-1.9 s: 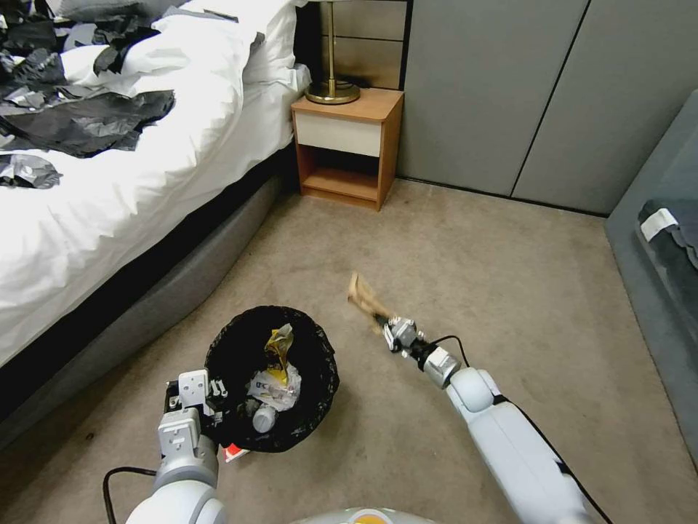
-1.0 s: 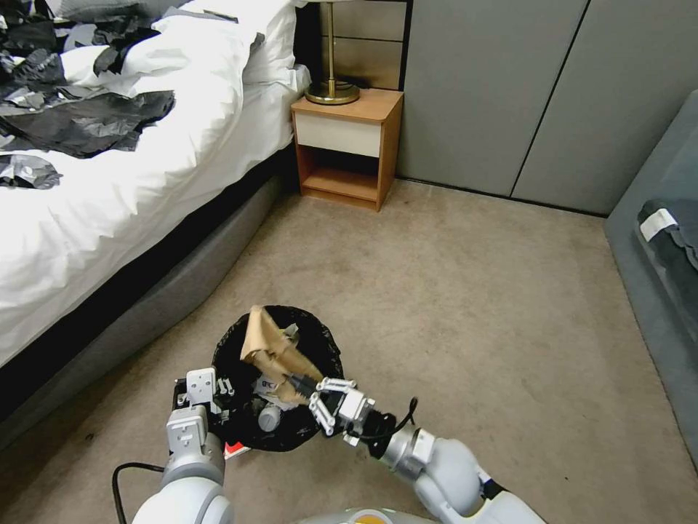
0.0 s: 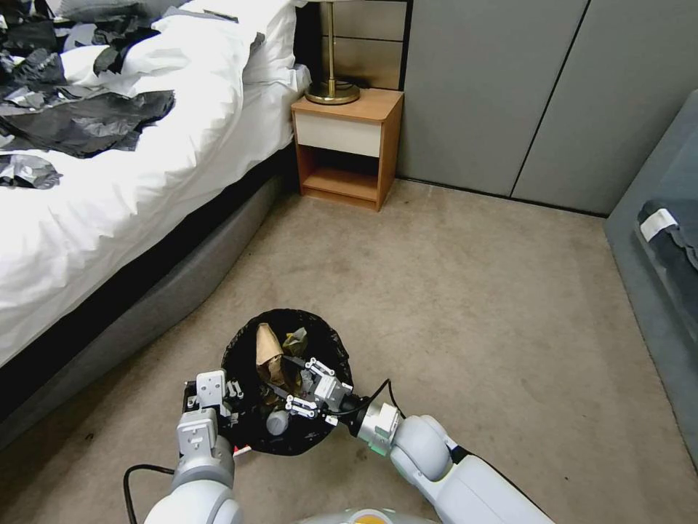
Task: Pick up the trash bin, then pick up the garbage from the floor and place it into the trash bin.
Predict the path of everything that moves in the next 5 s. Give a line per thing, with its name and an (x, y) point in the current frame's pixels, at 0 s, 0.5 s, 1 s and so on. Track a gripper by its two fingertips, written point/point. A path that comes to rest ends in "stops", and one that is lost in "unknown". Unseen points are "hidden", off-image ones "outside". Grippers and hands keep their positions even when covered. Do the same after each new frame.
trash bin with black liner: (287, 382) (279, 379) (275, 377) (275, 379) (272, 380) (271, 385) (270, 388) (270, 388) (273, 387) stops
crumpled brown paper bag: (273, 362) (279, 379) (286, 395) (287, 398) (285, 400) (284, 405) (284, 408) (284, 407) (287, 407) stops
red and white wrapper: (240, 439) (240, 439) (240, 439) (240, 439) hidden hidden (366, 375) (416, 382) (428, 383) stops
robot's left gripper: (225, 367)/(226, 367) (219, 365)/(220, 365) (214, 366)/(214, 366) (213, 369)/(214, 369) (209, 369)/(209, 369) (209, 369)/(210, 369) (207, 373)/(207, 373) (205, 370)/(205, 370) (209, 371)/(209, 371) stops
robot's right gripper: (282, 357)/(266, 384) (309, 331)/(277, 383) (382, 285)/(342, 333) (417, 294)/(370, 322) (413, 297)/(367, 325) (413, 297)/(367, 326) (408, 299)/(363, 329) (408, 299)/(363, 328) (448, 320)/(404, 330) (458, 359)/(418, 356) (449, 381)/(413, 375)

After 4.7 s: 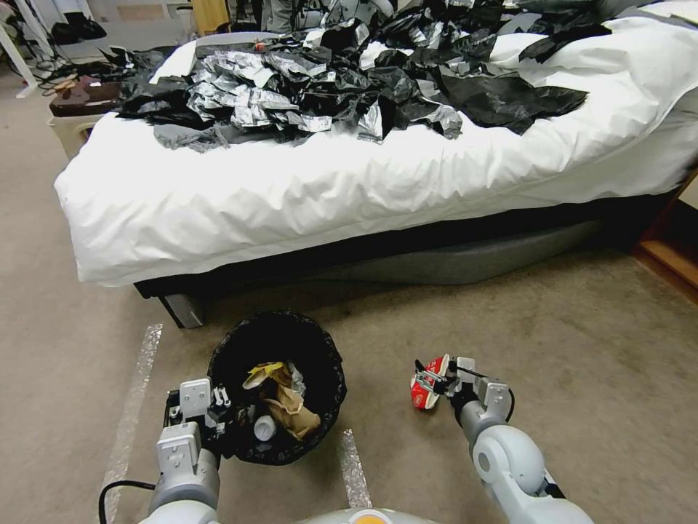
red and white wrapper: (429, 383) (428, 383) (428, 382) (427, 380) (426, 343) (340, 350) (308, 364) (295, 373) (283, 382) (274, 386) (270, 388)
robot's right gripper: (455, 367)/(417, 362) (449, 387)/(417, 380) (439, 378)/(425, 375) (435, 374)/(435, 374) (441, 336)/(441, 336) (355, 335)/(355, 335) (301, 379)/(301, 380) (301, 356)/(301, 357) (315, 350)/(296, 369) (341, 332)/(303, 375) (430, 263)/(379, 291)

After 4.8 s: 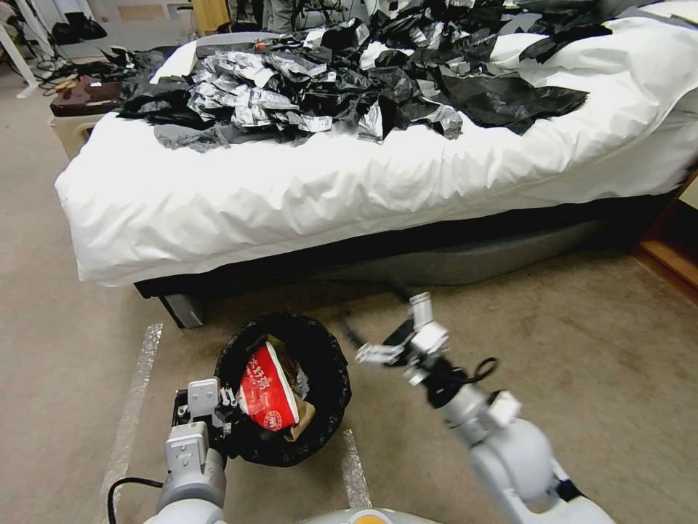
trash bin with black liner: (282, 390) (281, 389) (279, 389) (277, 389) (277, 389) (277, 390) (277, 391) (278, 390) (279, 390) (295, 399) (322, 414)
crumpled brown paper bag: (293, 412) (289, 412) (285, 412) (281, 413) (281, 413) (281, 414) (280, 415) (281, 414) (282, 414) (300, 425) (330, 443)
red and white wrapper: (268, 389) (272, 386) (276, 384) (279, 382) (280, 382) (280, 383) (280, 383) (281, 382) (283, 383) (299, 393) (324, 411)
robot's left gripper: (219, 372)/(219, 372) (214, 373)/(215, 373) (214, 373)/(214, 373) (212, 372)/(213, 372) (212, 373)/(213, 373) (212, 374)/(212, 374) (212, 373)/(212, 373) (213, 372)/(214, 372) (215, 373)/(215, 372) (216, 371)/(216, 371) (242, 390)/(242, 390)
robot's right gripper: (389, 275)/(342, 314) (480, 303)/(428, 313) (456, 314)/(406, 325) (449, 308)/(399, 321) (451, 302)/(400, 315) (448, 302)/(397, 316) (443, 298)/(393, 312) stops

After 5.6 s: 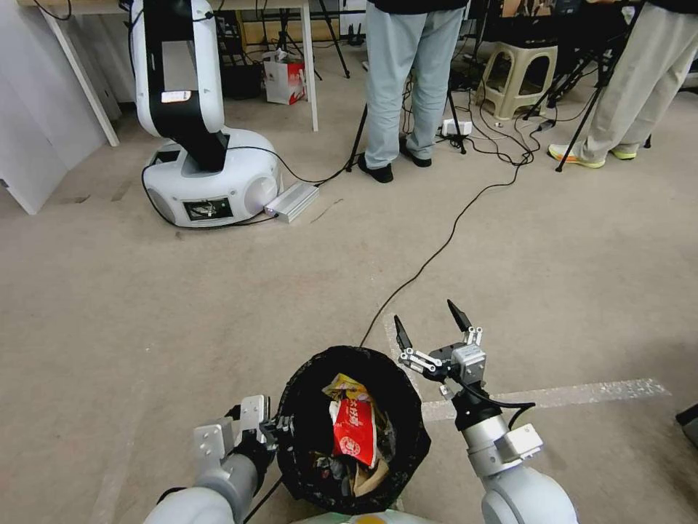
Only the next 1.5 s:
trash bin with black liner: (353, 431) (344, 403) stops
crumpled brown paper bag: (366, 464) (357, 429) (357, 425) (357, 421)
red and white wrapper: (354, 431) (342, 404) (344, 401) (346, 399)
robot's left gripper: (292, 407)/(292, 407) (288, 386)/(288, 386) (275, 383)/(291, 379) (261, 371)/(302, 359)
robot's right gripper: (448, 303)/(397, 319) (448, 310)/(396, 328) (442, 311)/(390, 332) (441, 315)/(388, 338)

